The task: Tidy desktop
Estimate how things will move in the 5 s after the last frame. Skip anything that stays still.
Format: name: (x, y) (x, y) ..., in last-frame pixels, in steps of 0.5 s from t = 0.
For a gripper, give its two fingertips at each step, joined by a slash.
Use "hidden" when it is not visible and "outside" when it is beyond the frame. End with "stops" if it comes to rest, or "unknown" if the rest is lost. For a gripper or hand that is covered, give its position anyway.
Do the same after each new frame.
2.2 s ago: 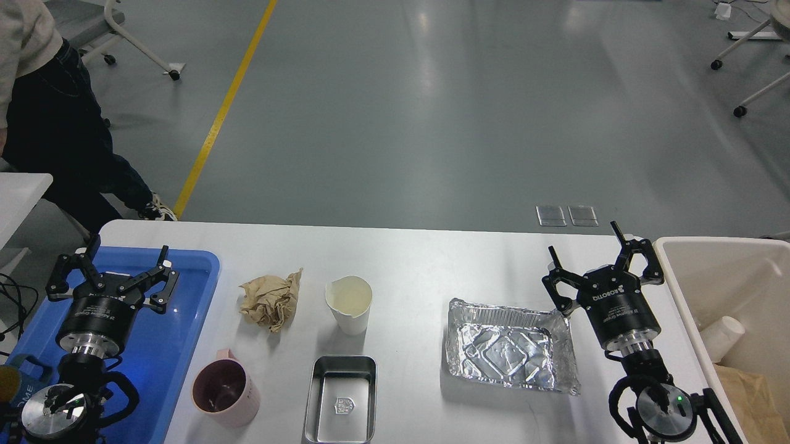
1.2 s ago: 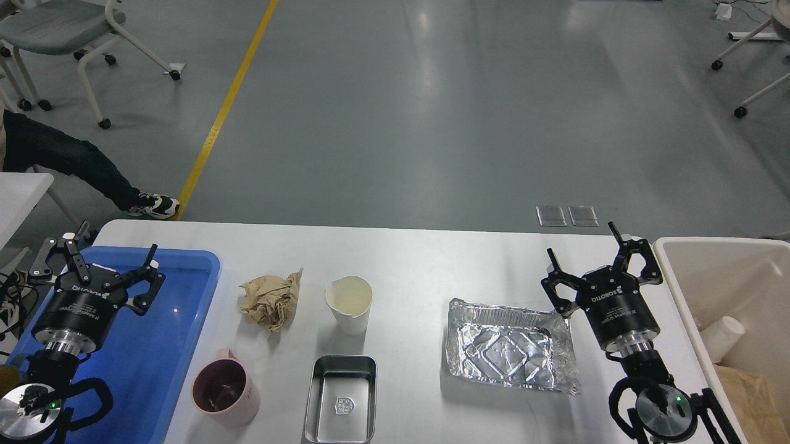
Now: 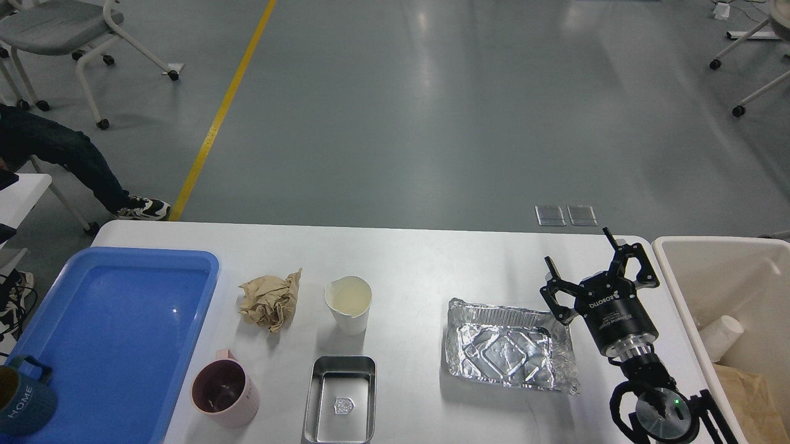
pink mug: (226, 390) (226, 390) (226, 390) (226, 390) (226, 390) (226, 390) (230, 390) (242, 393) (244, 400) (170, 344) (99, 315)
robot's left gripper: (11, 175)/(11, 225) (13, 162)/outside (51, 228)/(22, 269) (142, 291)/(107, 318) (184, 328)/(151, 352) (208, 371)/(170, 389) (225, 383)/(208, 391) (216, 407)/(216, 407) (216, 401)/(216, 401) (137, 341)/(137, 341) (59, 297)/(59, 297)
robot's right gripper: (601, 224)/(549, 251) (606, 227)/(554, 254) (602, 226)/(550, 254) (594, 227)/(544, 255) (595, 226)/(545, 254) (595, 226)/(545, 254) (596, 226)/(545, 253) (592, 226)/(542, 254) (589, 227)/(538, 254) (581, 226)/(531, 255) (581, 227)/(532, 256)

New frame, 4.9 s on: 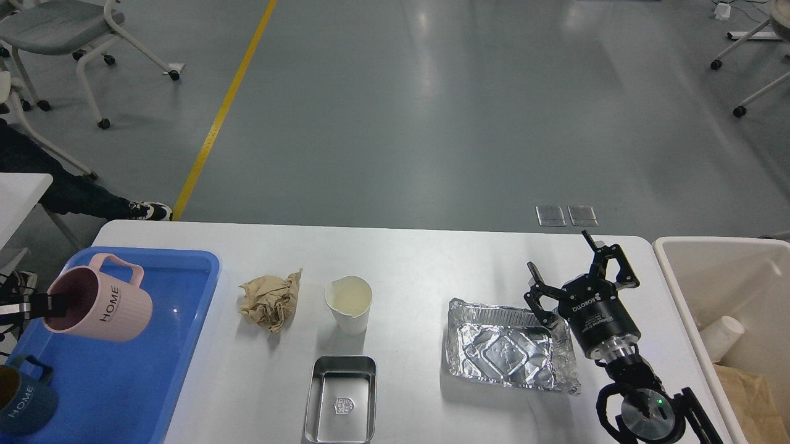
pink mug: (100, 301) (96, 364) (87, 392) (85, 395) (98, 399) (102, 394) stops
robot's left gripper: (60, 295)/(60, 295) (58, 352)/(58, 352) (53, 391)/(53, 391) (50, 396)/(50, 396) (81, 396)/(46, 404) (99, 376)/(51, 393) (83, 265)/(34, 277) (128, 235)/(85, 244) (190, 280)/(154, 293) (286, 340)/(252, 352) (325, 367)/(294, 373)

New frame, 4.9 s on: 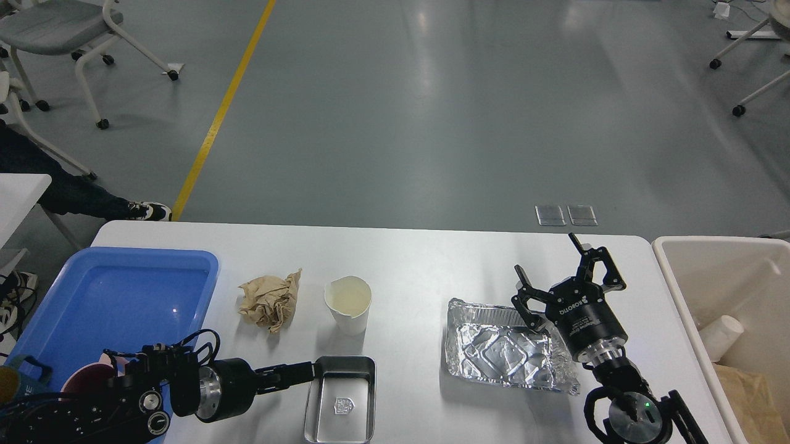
small steel tray: (341, 401) (341, 401) (348, 404) (336, 372) (263, 304) (124, 254) (91, 249) (115, 281) (132, 283) (148, 287) (150, 288)
robot's left gripper: (323, 366)/(292, 373) (329, 390)/(316, 391) (326, 402)/(326, 402) (312, 364)/(312, 364) (250, 305)/(250, 305) (85, 261)/(85, 261) (61, 259)/(60, 259) (87, 293)/(86, 294) (114, 297)/(111, 299) (140, 289)/(100, 311) (142, 292)/(102, 316)

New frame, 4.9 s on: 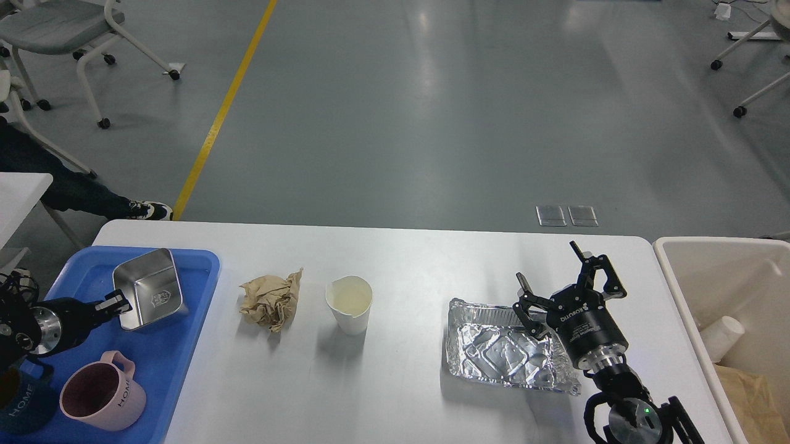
robot's left gripper: (141, 293)/(100, 317) (144, 290)/(105, 313) (141, 290)/(101, 314) (137, 294)/(97, 318) (76, 212)/(53, 250) (60, 145)/(77, 194) (149, 151)/(186, 195) (140, 182)/(188, 215) (132, 178)/(180, 211) (136, 176)/(187, 207) (145, 185)/(195, 216)
robot's right gripper: (569, 238)/(521, 267) (569, 238)/(521, 266) (569, 238)/(521, 267) (569, 237)/(520, 266) (568, 238)/(520, 266) (569, 235)/(520, 264) (568, 238)/(521, 268) (579, 221)/(539, 258) (629, 209)/(629, 249) (686, 205)/(725, 227) (748, 242)/outside

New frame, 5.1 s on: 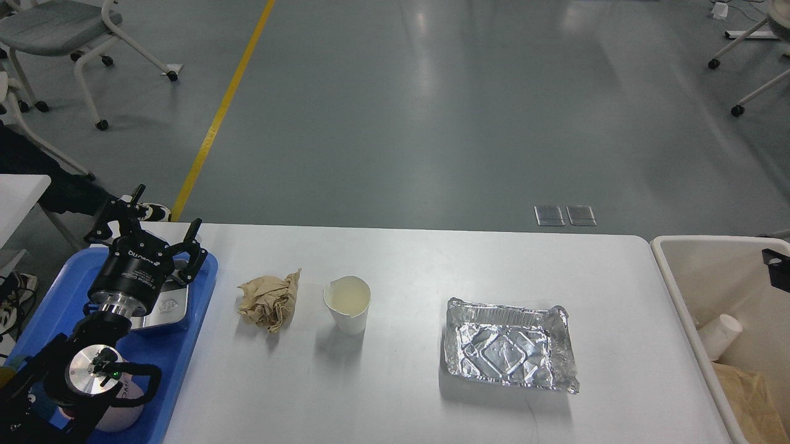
aluminium foil tray: (511, 347) (511, 347) (511, 347) (511, 347) (511, 347) (511, 347) (511, 347) (512, 348) (515, 349) (563, 328) (624, 304)
robot's left gripper: (149, 187)/(199, 218) (150, 198)/(199, 229) (150, 204)/(199, 234) (150, 213)/(199, 242) (147, 219)/(195, 249) (147, 221)/(195, 251) stops
robot's right gripper: (761, 249)/outside (776, 252)/outside (742, 292)/outside (628, 304)/(674, 292) (569, 324)/(610, 315) (546, 336)/(586, 331) (545, 350)/(586, 348) (546, 353)/(561, 353) (554, 364)/(554, 364) (571, 356)/(571, 356) (653, 334)/(653, 334)

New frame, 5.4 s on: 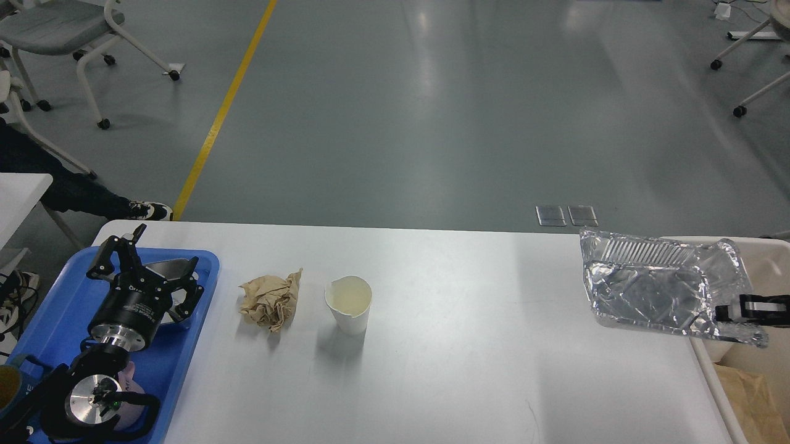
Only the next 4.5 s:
aluminium foil tray: (669, 286) (601, 267) (504, 262) (463, 260) (427, 260) (429, 259) (428, 259) (431, 257) stops
robot's left gripper: (148, 227)/(195, 256) (146, 227)/(192, 257) (143, 238)/(189, 268) (139, 239)/(185, 269) (141, 242)/(187, 272) (149, 243)/(193, 273) (92, 241)/(142, 268) (92, 217)/(122, 261) outside (44, 216)/(19, 259)
robot's right gripper: (711, 310)/(711, 310) (642, 295)/(642, 295) (551, 270)/(551, 270) (513, 264)/(513, 264) (474, 262)/(474, 262) stops

